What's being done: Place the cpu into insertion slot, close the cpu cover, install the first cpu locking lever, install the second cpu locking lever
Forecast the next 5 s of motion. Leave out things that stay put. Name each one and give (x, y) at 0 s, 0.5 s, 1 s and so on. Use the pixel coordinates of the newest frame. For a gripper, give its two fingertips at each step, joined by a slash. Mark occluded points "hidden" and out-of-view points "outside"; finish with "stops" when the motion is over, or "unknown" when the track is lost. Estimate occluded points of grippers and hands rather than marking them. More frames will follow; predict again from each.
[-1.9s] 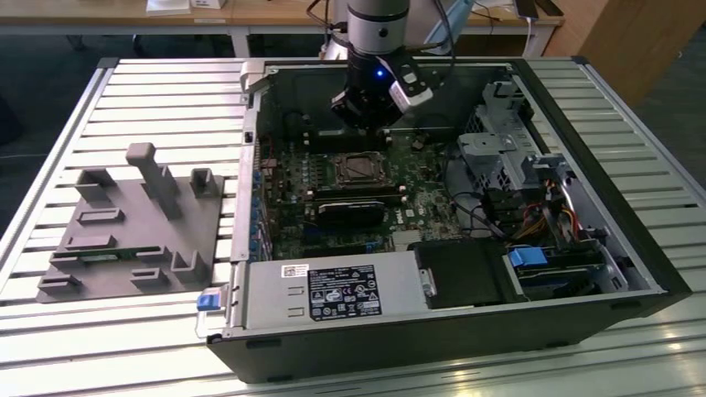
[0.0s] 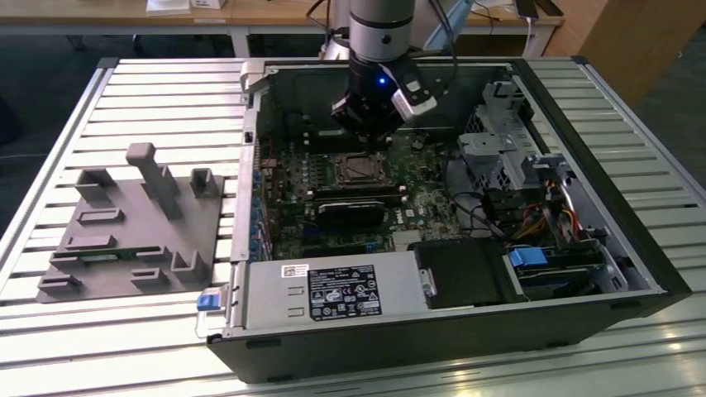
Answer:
gripper: (369, 156)/(369, 156) (368, 157)/(368, 157) (369, 160)/(369, 160) (370, 164)/(369, 164) (370, 164)/(370, 164) (370, 162)/(370, 162) (371, 165)/(371, 165) (372, 171)/(372, 171) (373, 175)/(373, 175) (373, 178)/(373, 178) (370, 180)/(370, 180)

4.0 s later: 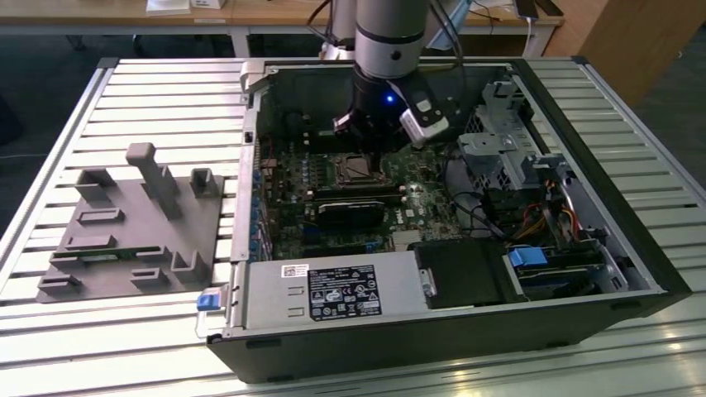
gripper: (373, 175)/(373, 175) (373, 178)/(373, 178) (370, 180)/(370, 180) (363, 181)/(363, 181) (360, 182)/(360, 182) (358, 184)/(357, 184) stops

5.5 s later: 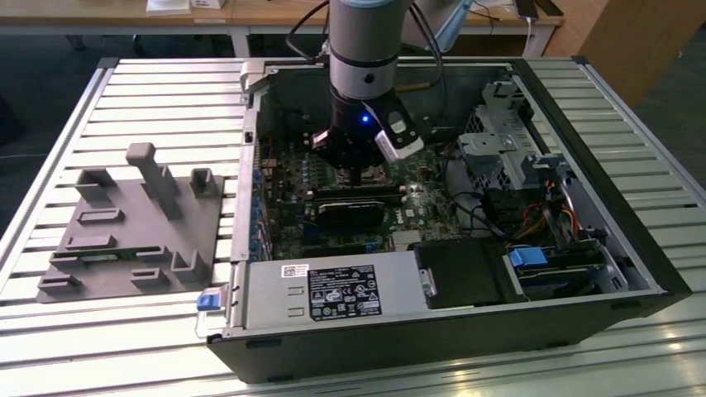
gripper: (355, 188)/(354, 188) (354, 188)/(354, 188) (352, 188)/(351, 188) (351, 188)/(351, 188) (350, 190)/(350, 190) (349, 192)/(349, 192) (347, 193)/(347, 193) (344, 192)/(344, 192) stops

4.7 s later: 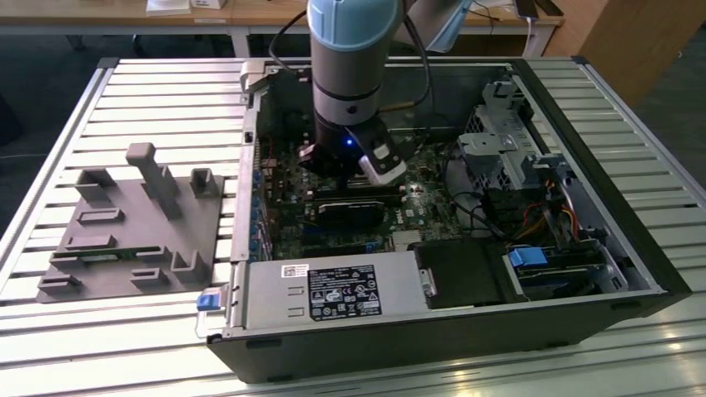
gripper: (342, 192)/(341, 192) (341, 192)/(340, 192) (339, 191)/(339, 191) (339, 190)/(338, 190) (338, 189)/(337, 189) (337, 188)/(337, 188) (337, 188)/(336, 188) (337, 187)/(336, 187) (337, 181)/(337, 181) (337, 174)/(337, 174) (337, 169)/(337, 169)

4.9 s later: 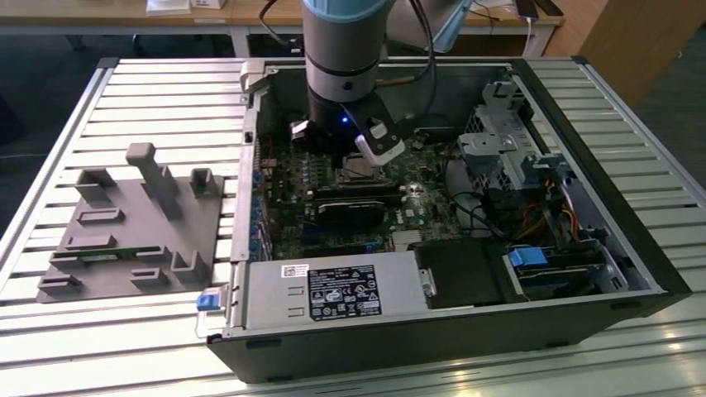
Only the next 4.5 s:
gripper: (337, 170)/(337, 170) (342, 168)/(341, 168) (352, 167)/(352, 167) (357, 168)/(357, 168) (358, 173)/(358, 173) (357, 176)/(357, 176) (352, 179)/(351, 179) stops

